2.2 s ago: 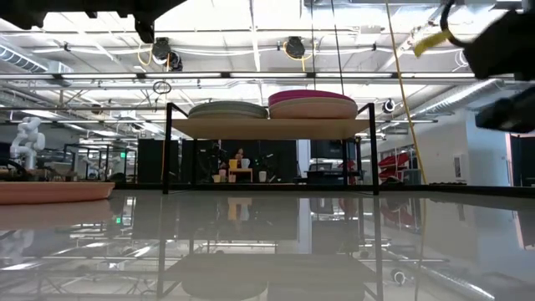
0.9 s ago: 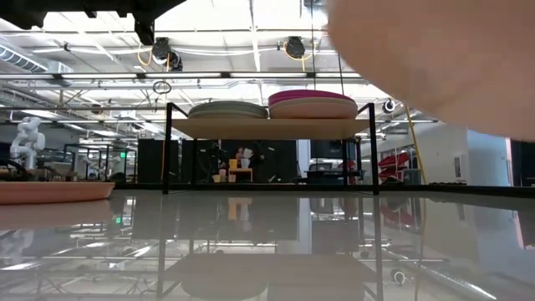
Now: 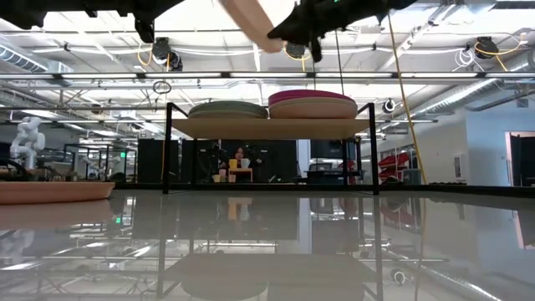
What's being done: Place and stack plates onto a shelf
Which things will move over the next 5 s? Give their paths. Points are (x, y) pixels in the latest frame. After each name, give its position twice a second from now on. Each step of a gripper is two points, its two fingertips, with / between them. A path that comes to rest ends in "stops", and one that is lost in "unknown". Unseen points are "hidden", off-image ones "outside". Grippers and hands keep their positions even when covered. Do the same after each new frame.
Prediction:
pale pink plate: (246, 11) (230, 38) (234, 55) (237, 75) (233, 92) (231, 102) (230, 110) stops
salmon orange plate: (47, 192) (47, 192) (47, 192) (47, 192) (47, 192) (47, 192) (47, 192) (47, 192) (47, 192) (53, 192) (67, 191)
robot's left gripper: outside outside outside (195, 1)/outside (195, 2)/outside (195, 2)/outside (193, 38)/(192, 31) (137, 127)/(139, 123) (97, 163)/(100, 162) (83, 188)/(87, 189) (75, 205)/(75, 206)
robot's right gripper: (275, 35)/(275, 35) (261, 60)/(261, 60) (267, 71)/(267, 71) (266, 93)/(266, 93) (263, 95)/(264, 95) (261, 90)/(265, 96) (260, 41)/(263, 50) outside/(308, 9) outside/(332, 1) outside/(331, 4) outside/(330, 9)

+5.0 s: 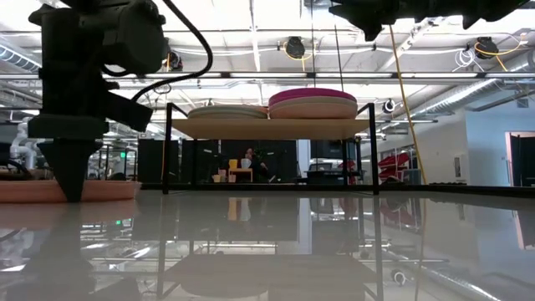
salmon orange plate: (67, 191) (176, 101) (230, 56) (232, 87) (231, 96) (230, 100) (229, 105) stops
robot's left gripper: (75, 205)/(75, 206) (123, 103)/(122, 104) (204, 61)/(203, 61) (214, 87)/(214, 87) (218, 91)/(216, 92) (218, 90)/(214, 93) (224, 58)/(221, 61) outside outside outside (124, 16)/(121, 7)
robot's right gripper: outside/(330, 9) outside/(330, 7) outside/(330, 5) outside/(330, 5) outside/(330, 5) outside/(330, 5) outside/(330, 5) outside outside outside/(410, 1) (417, 26)/(412, 35)

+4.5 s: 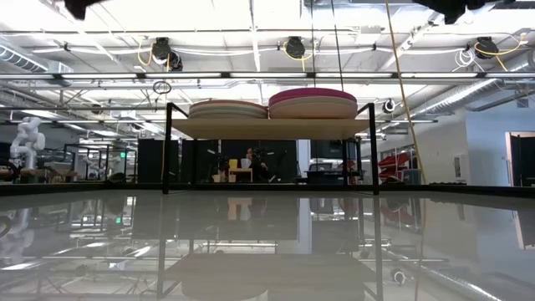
robot's left gripper: outside (124, 16)/(121, 7) (122, 32)/(119, 22) (138, 55)/(134, 45) (140, 66)/(136, 56) (140, 87)/(136, 76) stops
robot's right gripper: outside/(410, 1) (417, 26)/(412, 35) (431, 13)/(424, 25) (414, 43)/(408, 52) (411, 65)/(405, 73) (407, 71)/(403, 78) stops

